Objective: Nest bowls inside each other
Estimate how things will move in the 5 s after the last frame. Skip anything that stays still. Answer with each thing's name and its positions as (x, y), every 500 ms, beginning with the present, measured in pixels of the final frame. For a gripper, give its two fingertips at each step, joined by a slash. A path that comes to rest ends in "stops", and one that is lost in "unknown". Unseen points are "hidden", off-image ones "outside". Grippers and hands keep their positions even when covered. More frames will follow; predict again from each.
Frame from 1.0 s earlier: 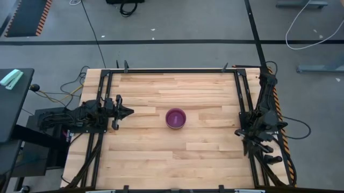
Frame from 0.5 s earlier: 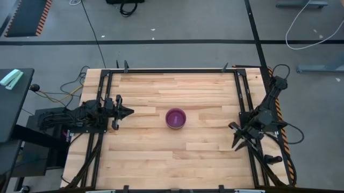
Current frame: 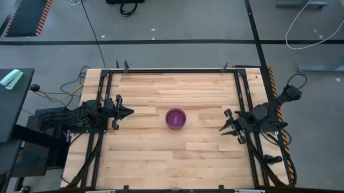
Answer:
robot's right gripper: (221, 135)/(219, 132) (213, 116)/(212, 112) (212, 108)/(212, 105) stops

